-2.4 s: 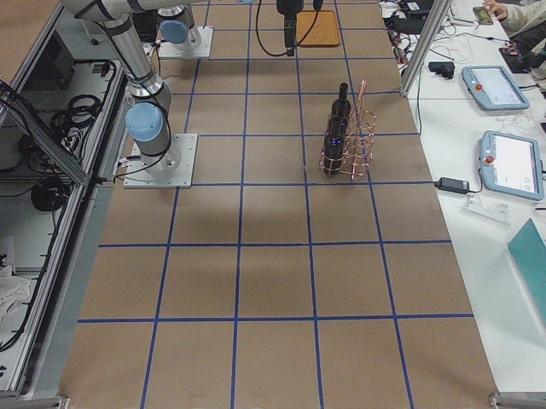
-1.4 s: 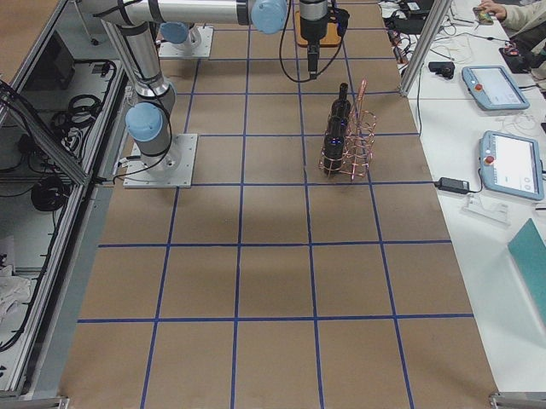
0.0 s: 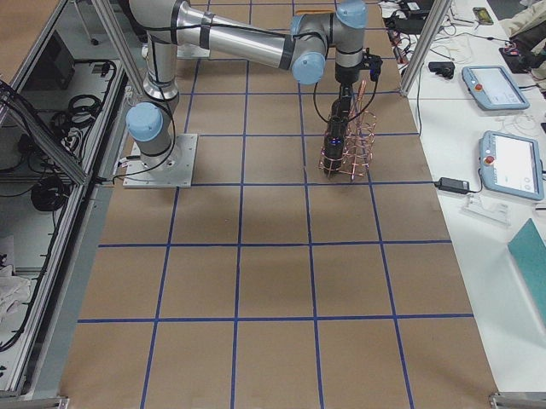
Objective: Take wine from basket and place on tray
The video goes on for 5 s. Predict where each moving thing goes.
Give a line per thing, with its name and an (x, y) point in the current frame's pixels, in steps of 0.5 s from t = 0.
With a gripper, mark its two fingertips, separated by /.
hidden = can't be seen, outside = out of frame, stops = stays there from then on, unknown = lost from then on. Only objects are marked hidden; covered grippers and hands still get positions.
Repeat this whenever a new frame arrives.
dark wine bottle: (338, 133) (338, 133) (334, 119) (330, 102) (325, 86) (301, 61) (295, 61) (291, 66) stops
robot's left gripper: outside outside outside outside outside outside outside outside outside outside outside/(290, 3)
robot's right gripper: (346, 98)/(345, 114) (344, 104)/(344, 114) (342, 106)/(342, 112) (340, 94)/(340, 100) (327, 55)/(326, 61) (302, 30)/(300, 35) (294, 33)/(293, 38) (291, 43)/(290, 48) (296, 33)/(295, 45) (308, 39)/(308, 54) (300, 48)/(301, 64)

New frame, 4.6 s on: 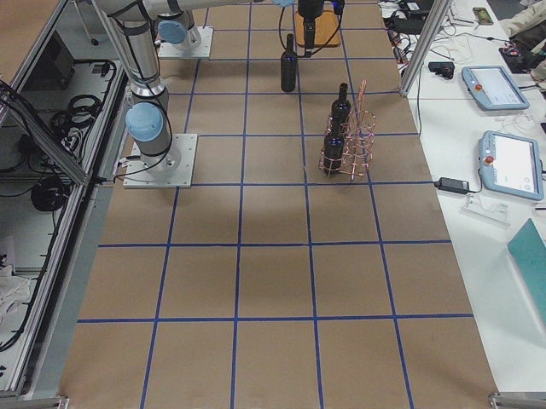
dark wine bottle: (289, 68) (289, 68) (289, 68) (289, 68) (290, 67) (292, 64) (304, 43) (313, 17) (314, 11) stops
robot's left gripper: outside outside/(290, 9) (284, 26)/(286, 38) (288, 36)/(289, 48) (289, 40)/(289, 49) (290, 40)/(290, 45) (303, 20)/(303, 24) outside outside stops
robot's right gripper: (307, 40)/(308, 55) (299, 49)/(300, 66) stops

